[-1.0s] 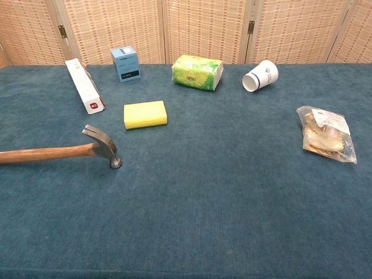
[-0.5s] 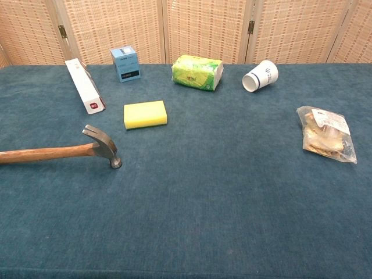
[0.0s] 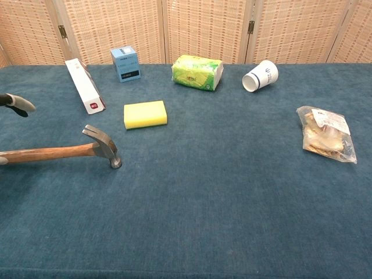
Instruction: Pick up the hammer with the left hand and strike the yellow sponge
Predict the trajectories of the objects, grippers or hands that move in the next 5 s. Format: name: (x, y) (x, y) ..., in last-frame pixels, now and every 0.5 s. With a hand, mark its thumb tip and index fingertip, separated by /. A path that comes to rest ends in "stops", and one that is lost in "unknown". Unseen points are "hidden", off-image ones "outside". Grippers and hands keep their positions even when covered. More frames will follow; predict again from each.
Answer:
wooden-handled claw hammer: (63, 151) (63, 151) (63, 151) (63, 151) (63, 151) (64, 137) (69, 109) (98, 85) (95, 94) (94, 89) (88, 100)
left robot hand: (8, 161)/(35, 109) (60, 167)/(69, 135) (59, 169)/(66, 147) (58, 162)/(66, 148) (56, 157)/(63, 147) (56, 144)/(63, 139) (65, 115)/(74, 117) (99, 90)/(108, 92) (103, 100)/(109, 99) (102, 94)/(109, 95) (97, 105)/(104, 106)

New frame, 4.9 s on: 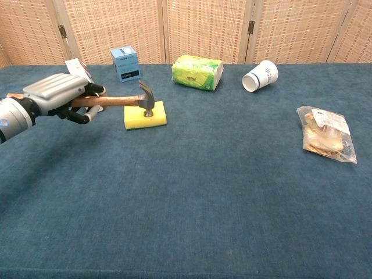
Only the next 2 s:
wooden-handled claw hammer: (90, 101) (82, 96) (76, 131) (74, 147) (73, 145)
left robot hand: (99, 106)/(105, 107) (89, 101)/(98, 102) (70, 145)/(93, 116) outside outside

